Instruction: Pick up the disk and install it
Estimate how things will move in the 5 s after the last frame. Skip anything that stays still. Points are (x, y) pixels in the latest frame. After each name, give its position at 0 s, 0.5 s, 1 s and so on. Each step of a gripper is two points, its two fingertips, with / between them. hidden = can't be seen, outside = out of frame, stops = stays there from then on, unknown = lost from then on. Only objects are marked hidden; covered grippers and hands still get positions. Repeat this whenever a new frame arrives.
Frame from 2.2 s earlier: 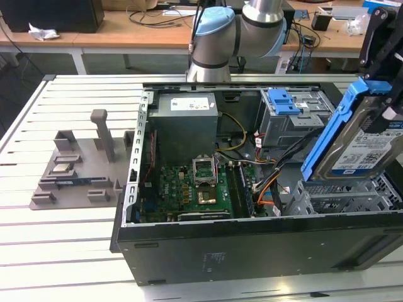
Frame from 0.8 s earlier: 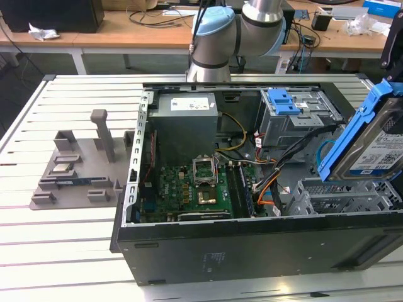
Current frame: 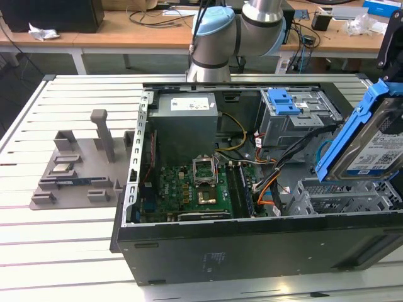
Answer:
hard disk in blue caddy: (387, 133) (383, 136) (379, 138) (375, 140) (371, 143) (368, 147) (365, 151) (363, 155) (361, 158) (359, 160) (357, 162)
black two-finger gripper: (389, 132)/(387, 125) (385, 135)/(382, 128) (380, 137)/(378, 130) (376, 139)/(374, 133) (372, 143)/(369, 136) (368, 147)/(366, 140) (365, 151)/(362, 144) (362, 154)/(360, 147) (360, 157)/(358, 150) (358, 159)/(356, 152) (356, 162)/(354, 155)

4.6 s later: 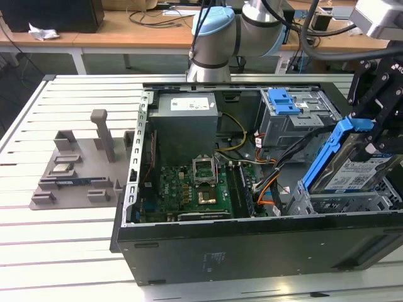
hard disk in blue caddy: (358, 160) (357, 163) (355, 165) (354, 167) (344, 180) (334, 193) (327, 200) stops
black two-finger gripper: (358, 160)/(355, 153) (356, 162)/(353, 155) (354, 164)/(352, 158) (353, 167)/(350, 160) (351, 165)/(347, 158) (349, 162)/(343, 156) (348, 161)/(341, 155) (348, 161)/(341, 155) (359, 159)/(354, 153) (369, 158)/(366, 152) (378, 157)/(375, 151)

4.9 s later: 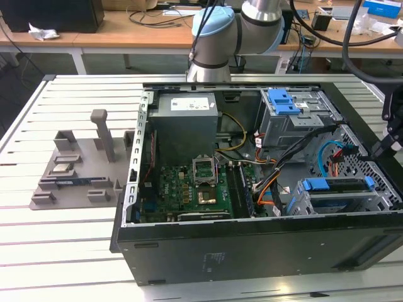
black two-finger gripper: (378, 157)/(375, 151) (378, 158)/(375, 151) (378, 158)/(375, 151) (378, 158)/(375, 151) (379, 158)/(373, 147) (379, 158)/(372, 143) (380, 158)/(370, 139) (371, 157)/(362, 139) (361, 157)/(352, 140) stops

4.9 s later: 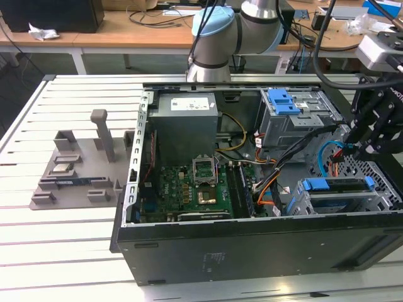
black power connector with red and orange wires: (348, 151) (349, 151) (349, 151) (349, 151) (349, 150) (349, 151) (348, 152) (345, 154) (343, 157) (342, 159) (340, 162)
black two-finger gripper: (359, 157)/(350, 140) (358, 156)/(351, 142) (357, 155)/(351, 144) (356, 155)/(352, 146) (355, 154)/(353, 147) (355, 154)/(352, 149) (353, 156)/(351, 150) (349, 158)/(347, 152) (347, 161)/(345, 155) (345, 164)/(342, 159) (343, 168)/(341, 162)

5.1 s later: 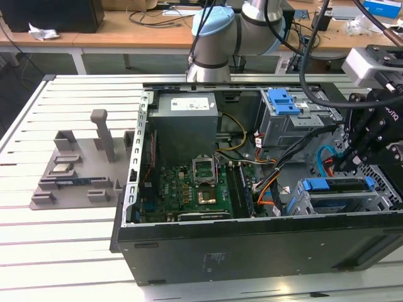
black power connector with red and orange wires: (340, 163) (344, 165) (347, 169) (350, 173) (352, 175) (352, 176) stops
black two-finger gripper: (343, 169)/(341, 163) (348, 171)/(345, 165) (351, 174)/(348, 168) (352, 177)/(350, 171) (354, 179)/(352, 173) (355, 180)/(352, 174) (355, 181)/(353, 175) (355, 182)/(353, 176) (355, 183)/(353, 177) (359, 177)/(356, 171) (366, 166)/(362, 160)

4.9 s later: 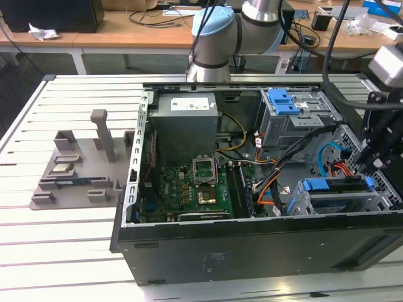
black two-finger gripper: (365, 169)/(361, 162) (373, 156)/(369, 149) (380, 147)/(375, 139) (384, 142)/(378, 134) (388, 137)/(380, 128) (391, 134)/(382, 124) (386, 139)/(377, 127) (382, 145)/(372, 131) (377, 151)/(367, 134) (366, 155)/(356, 139) (357, 159)/(348, 145)

